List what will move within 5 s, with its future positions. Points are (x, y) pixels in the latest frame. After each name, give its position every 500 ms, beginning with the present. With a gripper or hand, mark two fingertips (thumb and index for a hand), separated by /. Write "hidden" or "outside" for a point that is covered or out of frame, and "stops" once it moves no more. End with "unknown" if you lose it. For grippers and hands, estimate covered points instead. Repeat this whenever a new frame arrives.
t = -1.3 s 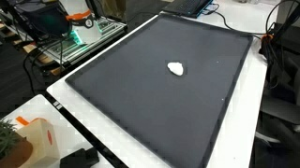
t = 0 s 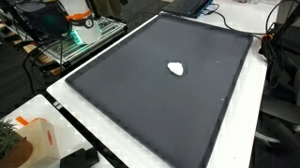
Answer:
gripper: (127, 5)/outside (141, 30)/(146, 18) (144, 32)/(151, 19) (149, 37)/(156, 24) (147, 42)/(152, 30) (146, 44)/(152, 32) (151, 36)/(159, 25) (157, 50)/(162, 39) (158, 58)/(163, 45) (161, 55)/(164, 43) (162, 54)/(167, 43)

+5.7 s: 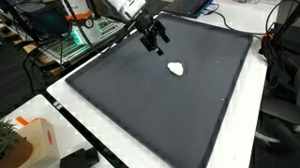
gripper: (163, 54)/(168, 42) (165, 52)/(171, 41) (164, 52)/(170, 41) (163, 51)/(169, 40) (166, 48)/(171, 37) (168, 42)/(175, 31) (172, 40)/(181, 31) (181, 48)/(189, 37) (183, 47)/(192, 36) (182, 54)/(193, 44) (184, 58)/(195, 46)

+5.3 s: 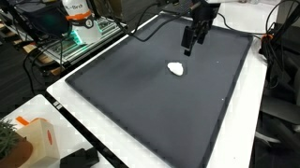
gripper: (187, 57)/(198, 46) (177, 58)/(189, 49) (177, 60)/(190, 50) (176, 64)/(189, 54) (170, 70)/(185, 60) (169, 72)/(184, 62) (169, 73)/(184, 65) (172, 55)/(186, 45) (166, 37)/(181, 28) (148, 24)/(162, 17) (149, 24)/(163, 16)

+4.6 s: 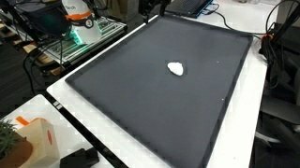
human hand: outside outside outside outside outside outside (168, 5)/(171, 3) (172, 3)/(176, 2) stops
gripper: (147, 24)/(161, 17) (154, 23)/(167, 14) (175, 11)/outside (168, 6)/outside (166, 4)/outside (161, 3)/outside outside outside outside outside outside

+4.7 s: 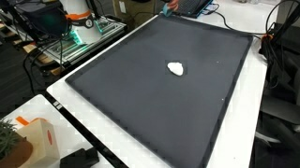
teal measuring scoop: (168, 8) (169, 8) (171, 8) (172, 7) (175, 8) (173, 10) stops

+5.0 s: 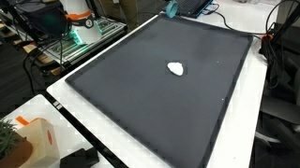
teal measuring scoop: (172, 8) (167, 12) (163, 26) (161, 40) (165, 46) (170, 52) (170, 57) (170, 59) (166, 54) (156, 30) (151, 4)
gripper: outside outside outside (162, 25)/(168, 21) (166, 32)/(171, 27) (170, 37)/(175, 32) (170, 45)/(175, 40) (172, 47)/(176, 42) (172, 47)/(177, 42) (158, 11)/(163, 6) outside

